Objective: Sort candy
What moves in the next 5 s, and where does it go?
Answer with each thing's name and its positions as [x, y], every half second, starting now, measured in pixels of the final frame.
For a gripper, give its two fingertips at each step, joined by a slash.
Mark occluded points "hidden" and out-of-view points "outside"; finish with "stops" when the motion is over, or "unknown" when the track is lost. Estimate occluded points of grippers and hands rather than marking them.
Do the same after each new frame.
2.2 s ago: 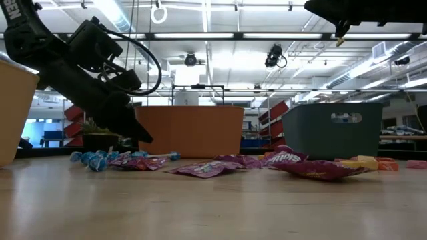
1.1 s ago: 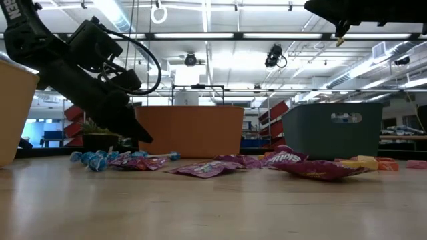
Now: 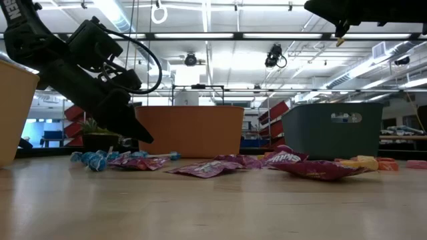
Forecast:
blue-wrapped lollipop: [169, 156] [169, 156] [169, 156] [169, 156] [169, 156] [169, 156] [169, 156] [171, 154] [175, 148] [178, 142] [185, 102]
robot's left gripper: [151, 141]/[152, 141] [151, 140]/[153, 140] [152, 140]/[153, 140] [152, 139]/[153, 140] [158, 130]/[159, 130] [156, 149]/[158, 150] [150, 158]/[151, 159] [147, 161]/[148, 161] [151, 159]/[151, 159] [157, 150]/[157, 150] [168, 109]/[168, 109]

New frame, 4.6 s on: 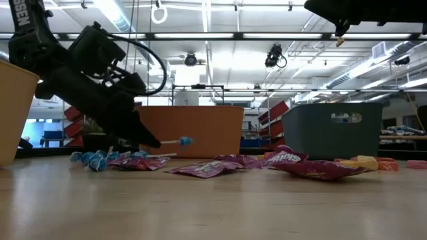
blue-wrapped lollipop: [179, 141] [185, 96] [183, 74] [180, 84] [176, 94] [170, 103] [162, 105] hidden hidden hidden hidden
robot's left gripper: [159, 146]/[159, 146] [169, 98]/[169, 98] [170, 82]/[170, 82] [171, 92]/[171, 92] [166, 100]/[166, 100] [156, 101]/[156, 101] [150, 106]/[150, 106] [147, 108]/[147, 108] [146, 108]/[147, 108] [148, 106]/[149, 105] [155, 78]/[155, 76]

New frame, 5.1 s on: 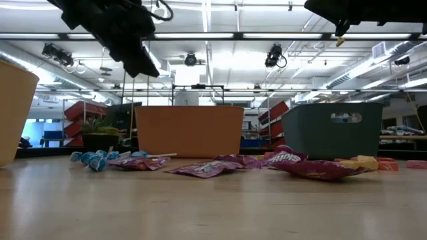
robot's left gripper: [157, 76]/[156, 74] [158, 85]/[156, 83] [161, 107]/[160, 106] [155, 132]/[154, 132] [151, 140]/[150, 140] [151, 150]/[150, 151] [151, 151]/[150, 151] [153, 149]/[151, 150] [153, 148]/[152, 149] [153, 150]/[152, 151] [158, 159]/[157, 160]

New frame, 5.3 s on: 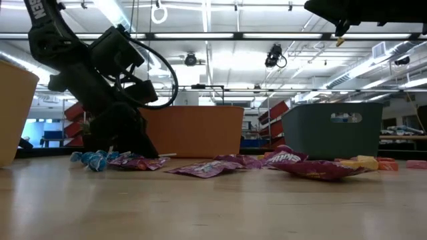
blue-wrapped lollipop: [149, 156] [149, 157] [150, 156] [153, 147] [158, 112] [161, 76] [162, 62] [163, 65] [161, 77] [160, 90] [159, 100]
robot's left gripper: [158, 159]/[157, 161] [157, 160]/[157, 160] [158, 159]/[158, 159] [162, 146]/[162, 146] [170, 112]/[170, 112] [172, 70]/[172, 70] [172, 55]/[172, 55] [170, 60]/[170, 60] [163, 73]/[163, 73] [166, 87]/[166, 87] [166, 99]/[166, 99]

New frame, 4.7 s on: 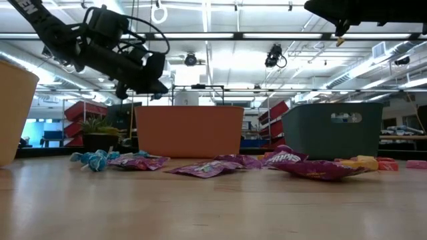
blue-wrapped lollipop: [159, 95] [159, 104] hidden hidden hidden hidden hidden hidden hidden hidden hidden
robot's left gripper: [167, 91]/[167, 91] [166, 100]/[166, 100] [166, 100]/[166, 100] [163, 103]/[163, 103] [163, 106]/[163, 106] [162, 106]/[163, 105] [162, 106]/[163, 105] [162, 106]/[163, 105] [162, 106]/[163, 105] [160, 106]/[164, 105] [171, 99]/[175, 96]

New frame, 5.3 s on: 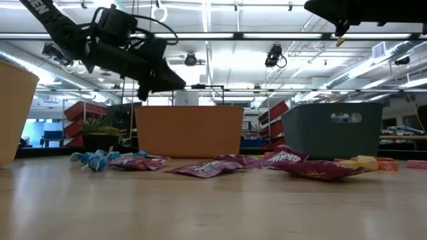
robot's left gripper: [183, 87]/[185, 83] [193, 63]/[193, 58] [159, 114]/[158, 110] [140, 133]/[141, 134] [137, 134]/[137, 136] [137, 140]/[136, 142] [138, 139]/[137, 142] [142, 149]/[141, 152] [141, 149]/[140, 152] [141, 149]/[141, 152] [141, 154]/[140, 157]

